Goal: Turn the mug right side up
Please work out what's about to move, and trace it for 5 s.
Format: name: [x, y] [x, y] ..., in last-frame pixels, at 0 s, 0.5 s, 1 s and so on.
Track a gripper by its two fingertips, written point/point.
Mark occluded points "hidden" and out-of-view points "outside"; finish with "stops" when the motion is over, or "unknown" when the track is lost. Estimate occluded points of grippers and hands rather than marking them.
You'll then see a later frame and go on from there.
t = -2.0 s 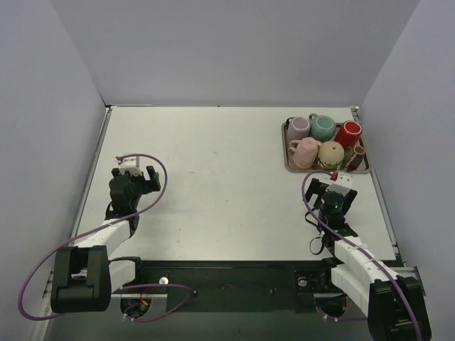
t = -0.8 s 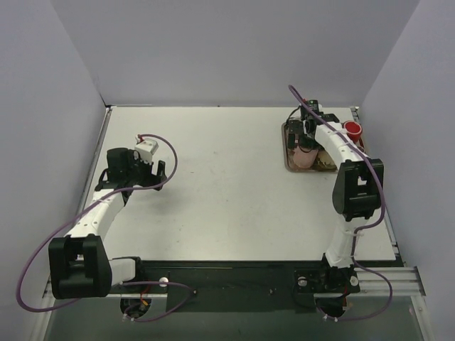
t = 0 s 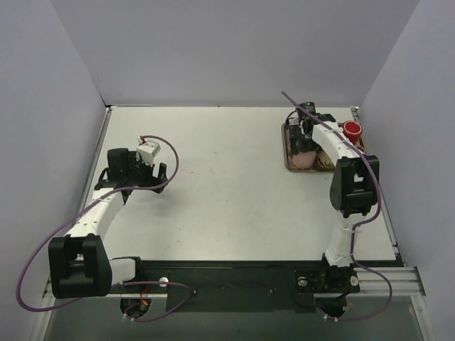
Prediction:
pink mug: [304, 156] [298, 141] [282, 151] [257, 168] [251, 168] [243, 154] [238, 144] [230, 140] [204, 152] [179, 163] [161, 169]
robot's left gripper: [148, 173]/[168, 181] [164, 153]/[179, 163] [191, 158]/[202, 168] [217, 147]/[224, 169] [212, 152]/[223, 163] [221, 165]/[227, 161] [230, 158]/[230, 152] [227, 150]/[226, 149] [213, 145]/[213, 145] [166, 172]/[166, 172] [159, 173]/[160, 174]
robot's right gripper: [297, 153]/[313, 152] [294, 136]/[314, 135] [279, 148]/[297, 146] [256, 168]/[271, 162] [251, 165]/[268, 161] [246, 151]/[263, 150] [238, 143]/[255, 142] [234, 135]/[247, 139] [237, 151]/[255, 154] [268, 160]/[290, 162] [292, 160]/[314, 164]

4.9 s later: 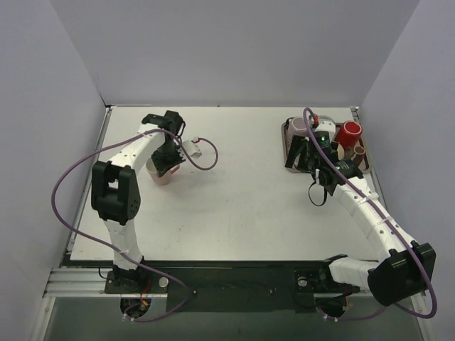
round beige mug: [330, 154] [330, 154] [328, 154] [324, 154] [322, 154] [321, 155] [311, 147] [264, 153] [228, 159] [219, 152] [198, 171]
robot's left gripper: [160, 175]/[160, 175] [158, 169]/[161, 176] [168, 156]/[174, 165] [175, 162]/[181, 171] [177, 163]/[183, 172] [179, 164]/[185, 172] [185, 164]/[191, 173] [196, 151]/[201, 158] [215, 155]/[214, 165] [221, 166]/[221, 167] [202, 185]/[204, 186]
robot's right gripper: [290, 159]/[312, 163] [307, 150]/[330, 155] [306, 135]/[325, 127] [313, 145]/[321, 137] [314, 150]/[318, 145] [313, 144]/[314, 143] [309, 130]/[311, 129] [250, 133]/[252, 132] [223, 145]/[225, 143] [224, 143]/[231, 137] [279, 143]/[305, 142]

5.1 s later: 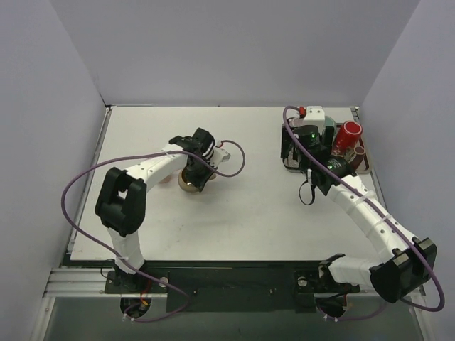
small brown striped mug: [355, 158] hidden [355, 158] hidden hidden hidden hidden hidden [330, 140] [276, 136] [240, 142]
robot's left gripper: [199, 188]/[201, 190] [199, 183]/[200, 184] [193, 166]/[206, 178] [191, 160]/[203, 173] [192, 160]/[204, 173] [192, 160]/[203, 173] [191, 160]/[203, 174] [190, 159]/[202, 173] [191, 158]/[203, 173] [194, 152]/[202, 164] [208, 143]/[207, 158]
robot's right gripper: [289, 145]/[315, 146] [324, 144]/[348, 151] [341, 130]/[364, 132] [343, 144]/[363, 138] [339, 150]/[356, 146] [328, 147]/[346, 141] [334, 152]/[338, 151] [335, 151]/[335, 151] [331, 129]/[332, 129] [267, 117]/[268, 117] [229, 133]/[230, 133]

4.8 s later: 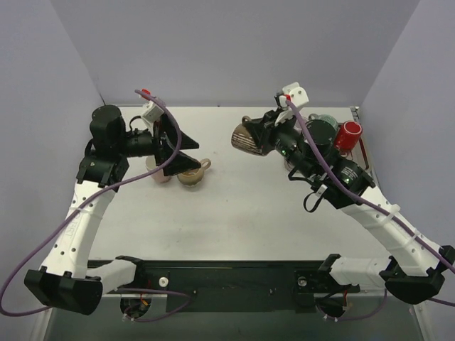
small brown striped mug: [248, 138] [225, 151] [202, 139] [161, 173] [130, 195] [124, 181] [124, 174] stops
lilac mug with black handle: hidden [298, 130] [298, 130] [298, 130] [298, 130] hidden [298, 130] [298, 131] [300, 141] [302, 152] [302, 154]
robot's left gripper: [198, 146]/[201, 164] [218, 149]/[216, 163] [218, 154]/[217, 156] [149, 187]/[152, 189] [140, 200]/[143, 202] [128, 183]/[130, 184] [127, 177]/[135, 181] [117, 160]/[131, 166] [134, 152]/[147, 159] [135, 152]/[148, 160] [135, 155]/[148, 163]
robot's right gripper: [245, 123]/[246, 123] [220, 134]/[220, 133] [215, 131]/[217, 129] [239, 145]/[263, 138] [257, 152]/[281, 146] [273, 145]/[297, 142] [294, 130]/[317, 130] [293, 112]/[313, 109] [290, 124]/[306, 121] [292, 147]/[312, 144] [284, 147]/[294, 139]

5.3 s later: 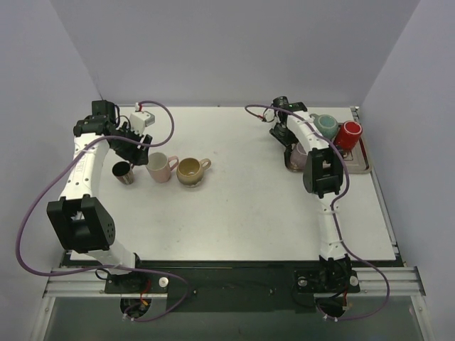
lilac mug with black handle: [301, 155] [293, 151] [259, 139] [213, 168] [177, 185] [139, 202] [122, 203] [122, 198] stops
robot's left gripper: [135, 154]/[148, 163] [142, 154]/[155, 162] [178, 143]/[186, 159] [205, 151]/[205, 167] [204, 166]/[204, 167] [147, 194]/[149, 195] [131, 209]/[133, 210] [120, 191]/[137, 199] [118, 169]/[137, 176] [121, 170]/[140, 177] [121, 166]/[140, 175]
robot's right gripper: [290, 148]/[293, 145] [295, 135]/[296, 134] [262, 119]/[263, 118] [215, 148]/[216, 147] [213, 144]/[216, 141] [231, 162]/[251, 153] [255, 155]/[277, 149] [312, 109]/[333, 110] [316, 121]/[333, 121] [314, 124]/[329, 122] [305, 148]/[317, 148]

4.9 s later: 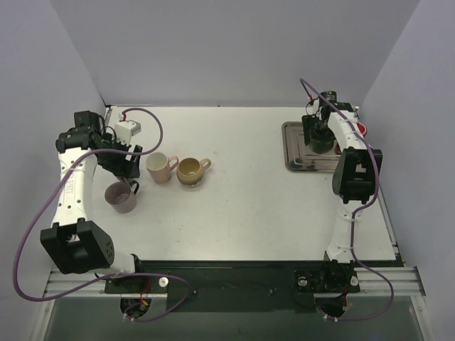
teal mug: [323, 133] [325, 130] [325, 131] [326, 133] [326, 138] [323, 148] [324, 149] [320, 150] [317, 150] [308, 138] [295, 132]
robot's left gripper: [121, 167]/[140, 176] [121, 164]/[139, 173] [121, 164]/[140, 173] [121, 164]/[139, 173] [121, 162]/[139, 171] [121, 162]/[139, 172] [121, 162]/[139, 172] [122, 162]/[140, 172] [131, 160]/[148, 170] [153, 157]/[167, 170] [187, 147]/[197, 163]
robot's right gripper: [307, 144]/[319, 143] [314, 113]/[334, 110] [316, 120]/[336, 117] [315, 121]/[332, 119] [311, 136]/[324, 134] [302, 147]/[317, 144] [314, 128]/[332, 128] [316, 137]/[318, 138] [315, 128]/[317, 129] [314, 125]/[316, 125] [300, 120]/[302, 120]

